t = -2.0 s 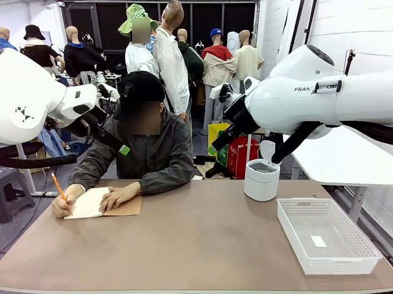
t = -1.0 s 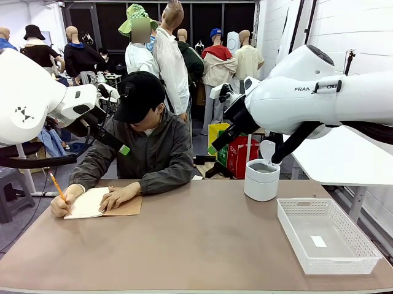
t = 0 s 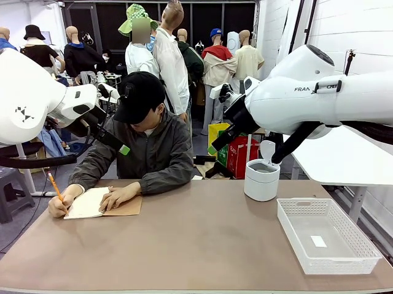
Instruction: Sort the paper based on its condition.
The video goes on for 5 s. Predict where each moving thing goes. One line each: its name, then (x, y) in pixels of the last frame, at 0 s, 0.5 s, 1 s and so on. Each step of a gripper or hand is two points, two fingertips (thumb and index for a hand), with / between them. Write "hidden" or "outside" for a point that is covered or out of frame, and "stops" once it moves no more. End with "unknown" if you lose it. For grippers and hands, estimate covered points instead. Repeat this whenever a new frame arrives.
white sheet of notebook paper: (89, 203) (89, 203) (89, 203) (89, 203) (89, 203) (89, 203) (89, 202) (89, 202) (90, 202) (96, 193) (106, 179)
orange pencil: (58, 194) (58, 194) (59, 192) (82, 192) (104, 191) (147, 198) (165, 201) stops
hand on the left: (65, 205)/(66, 211) (64, 205)/(66, 211) (63, 203)/(60, 209) (74, 199)/(67, 201) (89, 196)/(79, 197) (101, 208)/(97, 216) (99, 205)/(97, 213) (104, 202)/(99, 211) (105, 201)/(101, 212) (113, 191)/(113, 199) (124, 175)/(128, 179)
hand on the right: (109, 188)/(100, 205) (109, 188)/(100, 205) (109, 188)/(100, 205) (109, 187)/(104, 201) (112, 187)/(111, 195) (146, 192)/(148, 198) (160, 199)/(168, 198) (112, 194)/(109, 209) (111, 199)/(108, 215) stops

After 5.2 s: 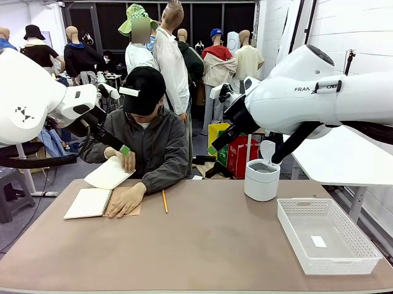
white sheet of notebook paper: (110, 173) (120, 156) (117, 166) (115, 167) (114, 164) (121, 159) (150, 169) (186, 180) (191, 183) (194, 185) (196, 186)
hand on the left: (130, 167)/(133, 170) (118, 149)/(123, 149) (105, 161)/(108, 165) (100, 164)/(104, 167) (99, 160)/(102, 163) (99, 157)/(99, 161) (94, 183)/(89, 187) (104, 190)/(105, 196) (108, 188)/(108, 193) stops
hand on the right: (112, 202)/(107, 214) (112, 202)/(107, 214) (112, 202)/(107, 214) (113, 199)/(108, 213) (119, 186)/(114, 201) (143, 153)/(131, 167) (160, 173)/(158, 175) (190, 181)/(185, 187) (195, 184)/(189, 190) (196, 185)/(190, 191) (197, 186)/(191, 192)
robot's right gripper: (225, 140)/(210, 151) (225, 140)/(210, 151) (225, 140)/(210, 151) (225, 140)/(210, 151) (225, 140)/(210, 151) (225, 140)/(210, 151) (225, 140)/(210, 151) (226, 143)/(210, 153) (240, 172)/(220, 171) (241, 180)/(221, 177) (242, 180)/(221, 176)

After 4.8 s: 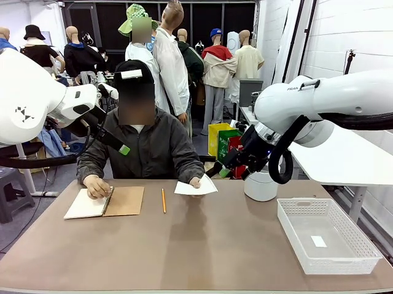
white sheet of notebook paper: (196, 186) (197, 186) (199, 187) (200, 187) (200, 187) (201, 188) (201, 188) (205, 186) (220, 178) (239, 172) (263, 178)
hand on the right: (197, 186)/(191, 192) (198, 186)/(192, 193) (199, 186)/(193, 193) (200, 186)/(194, 193) (200, 186)/(194, 193) (200, 187)/(195, 193) (200, 187)/(195, 194) (199, 188)/(194, 194) (193, 190)/(190, 196) (182, 194)/(183, 197) (156, 196)/(164, 198)
robot's right gripper: (242, 179)/(221, 176) (243, 187)/(222, 178) (232, 202)/(214, 182) (222, 211)/(209, 186) (222, 212)/(214, 186) (218, 208)/(213, 189) (217, 201)/(215, 193) (215, 194)/(215, 193) (216, 187)/(216, 187) (247, 156)/(247, 156) (274, 169)/(273, 168)

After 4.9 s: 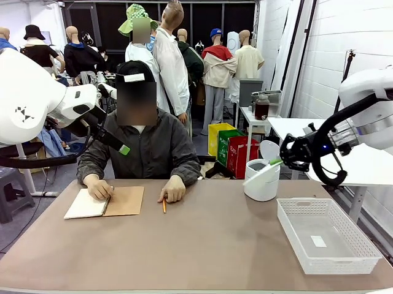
white sheet of notebook paper: (262, 176) (268, 187) (277, 185) (285, 187) (293, 195) (306, 203) (315, 222) (310, 234) (311, 235) (311, 236) (315, 239)
orange pencil: (164, 201) (147, 186) (135, 181) (128, 178) (128, 178) (127, 178) (126, 177) (126, 177) (126, 177) (125, 178) (122, 177)
hand on the left: (112, 191)/(110, 197) (128, 182)/(134, 178) (127, 182)/(132, 183) (127, 182)/(131, 186) (126, 183)/(131, 187) (126, 182)/(130, 186) (125, 182)/(129, 185) (125, 182)/(129, 185) (124, 182)/(128, 186) (124, 182)/(128, 186) (120, 183)/(124, 186)
hand on the right: (159, 201)/(168, 201) (145, 179)/(149, 187) (148, 179)/(150, 185) (150, 179)/(150, 184) outside outside outside outside outside outside outside
robot's right gripper: (270, 165)/(270, 165) (274, 171)/(274, 171) (281, 172)/(281, 172) (295, 178)/(294, 178) (304, 191)/(304, 191) (322, 198)/(322, 197) (319, 215)/(319, 215) (322, 229)/(322, 228) (326, 230)/(326, 230) (330, 234)/(321, 228) (347, 235)/(321, 224)

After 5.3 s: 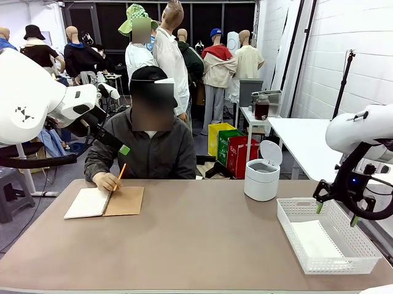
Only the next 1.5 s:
hand on the left: (117, 183)/(121, 186) (119, 181)/(123, 184) (121, 178)/(127, 181) (122, 176)/(128, 179)

